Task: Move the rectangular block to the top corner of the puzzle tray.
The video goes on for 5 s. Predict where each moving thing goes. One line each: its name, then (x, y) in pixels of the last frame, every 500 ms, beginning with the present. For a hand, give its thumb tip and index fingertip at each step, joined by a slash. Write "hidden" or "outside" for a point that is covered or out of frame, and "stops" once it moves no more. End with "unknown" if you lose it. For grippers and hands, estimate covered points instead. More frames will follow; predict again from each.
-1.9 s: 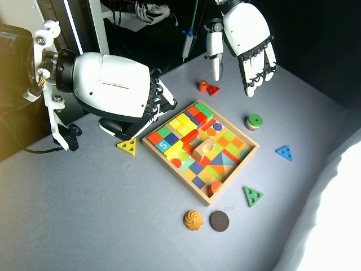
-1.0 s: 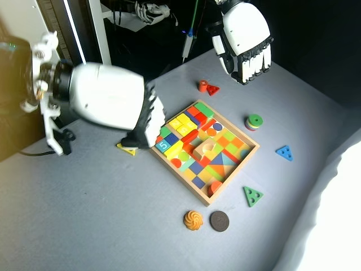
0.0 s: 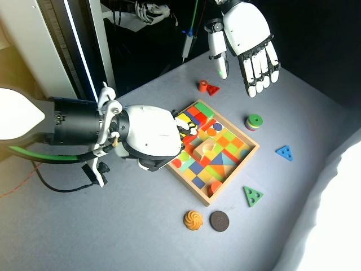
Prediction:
left robot hand: (195, 132)/(182, 145) (193, 137)/(182, 148) (202, 139)/(191, 153) (207, 140)/(198, 154) (209, 140)/(202, 155) (211, 139)/(203, 155) (209, 140)/(202, 155) (206, 142)/(199, 156) (202, 144)/(197, 158) (199, 148)/(195, 163) (201, 154)/(197, 169)

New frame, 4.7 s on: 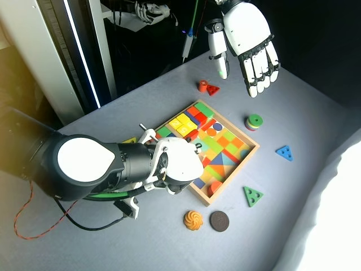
left robot hand: (199, 151)/(194, 165) (203, 156)/(198, 172) (207, 161)/(202, 178) (211, 169)/(206, 186) (215, 175)/(209, 191) (217, 177)/(210, 192) (220, 180)/(212, 194) (226, 180)/(220, 195) (235, 179)/(232, 196) (243, 178)/(244, 199) (224, 180)/(219, 200)

